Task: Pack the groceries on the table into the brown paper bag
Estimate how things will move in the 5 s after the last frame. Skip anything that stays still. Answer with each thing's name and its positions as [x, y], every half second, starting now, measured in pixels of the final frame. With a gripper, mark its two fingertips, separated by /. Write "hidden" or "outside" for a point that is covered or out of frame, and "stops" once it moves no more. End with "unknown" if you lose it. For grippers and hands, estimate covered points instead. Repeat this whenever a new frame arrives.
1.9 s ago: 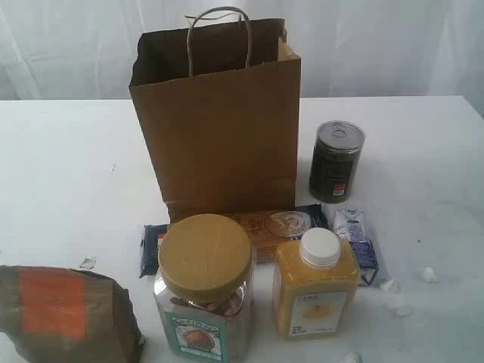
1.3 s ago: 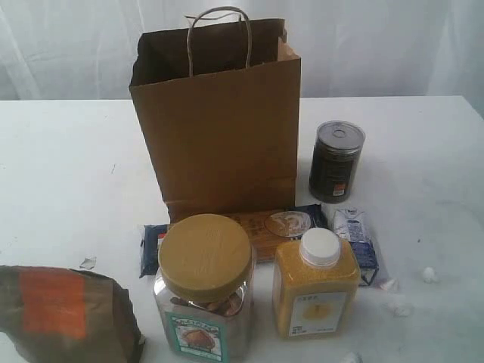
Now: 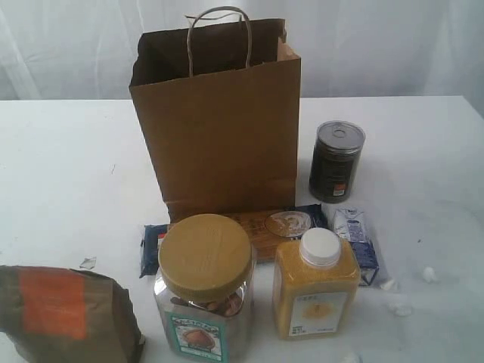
yellow grain bottle with white cap: [315, 285] [315, 285] [315, 285] [315, 285] [315, 285] [314, 284] [315, 290] [306, 255] [298, 208] [179, 58] [160, 18]
robot's right gripper: outside outside [385, 189]/[385, 188] [327, 278]/[321, 207] [315, 289]/[315, 227] [313, 296]/[313, 243] [322, 306]/[319, 261] [311, 272]/[316, 229] [297, 227]/[311, 186] outside outside

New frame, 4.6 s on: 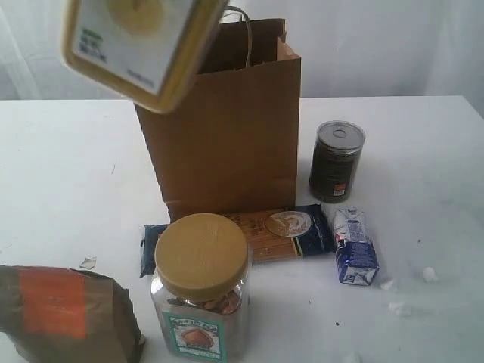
yellow grain bottle with white cap: [150, 23] [163, 16] [176, 10] [186, 36] [192, 56] [194, 66] [196, 62] [197, 61] hidden hidden hidden
brown paper bag with handles: [219, 119] [219, 119] [219, 119] [220, 120] [220, 121] [220, 121] [220, 121] [220, 121] [198, 118] [208, 119] [225, 131]
robot's right gripper: outside outside outside [179, 21]/outside [176, 55]/[205, 35] [179, 57]/[209, 38] [180, 54]/[210, 36] [179, 55]/[210, 37] [176, 47]/[213, 27] [179, 14]/outside [196, 36]/[232, 7]

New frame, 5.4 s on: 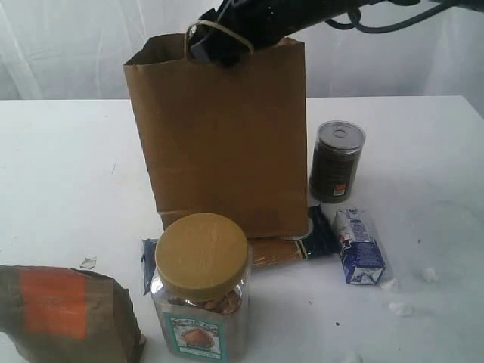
robot's right gripper: [195, 48]/[230, 23] outside outside [213, 14]/outside outside outside [296, 20]/[336, 23] [426, 78]/[471, 74] [371, 176]/[405, 181] [298, 247]/[300, 247] [272, 217]/[272, 217]

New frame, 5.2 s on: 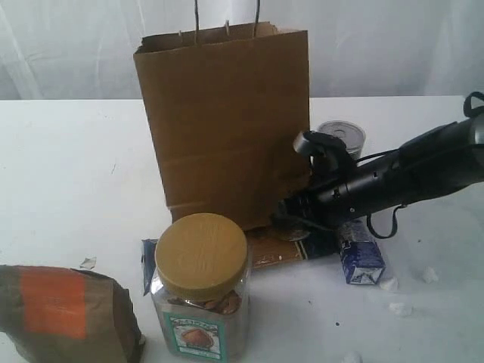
brown paper bag with handles: [226, 125] [224, 119] [220, 117] [203, 115] [201, 114] [196, 113] [178, 110] [187, 112] stops
robot's right gripper: [277, 224]/[277, 224] [283, 210]/[283, 210] [281, 203]/[281, 203] [278, 177]/[278, 177] [262, 187]/[262, 187] [243, 210]/[244, 210] [240, 189]/[240, 189] [262, 121]/[262, 121] [302, 78]/[302, 78] [331, 90]/[364, 82] [316, 119]/[368, 102]

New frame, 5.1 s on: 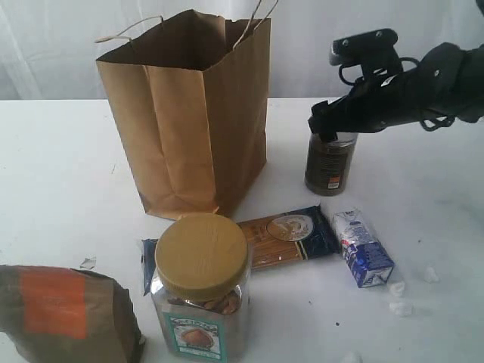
dark can with silver lid: [331, 156] [342, 116] [352, 77] hidden hidden hidden [206, 23] [208, 30] [208, 31] hidden hidden
robot's right gripper: [315, 127]/[366, 111] [318, 145]/[359, 135] [320, 111]/[365, 101] outside outside outside outside outside outside outside [171, 13]/[232, 11]

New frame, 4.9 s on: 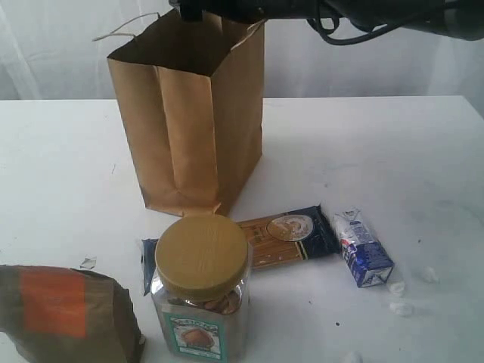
clear nut jar with gold lid: [201, 290] [201, 290] [201, 290] [201, 290] [201, 290] [201, 290] [201, 290] [201, 290] [203, 288] [206, 286] [208, 283]
robot's right gripper: outside [162, 21]/[223, 7] [315, 91]/[368, 38] [267, 339]/[294, 268] [240, 300]/[283, 251] [209, 241]/[245, 183] [216, 252]/[234, 182] [145, 224]/[177, 157] [157, 278]/[201, 195] [179, 288]/[209, 202] [204, 298]/[225, 217]

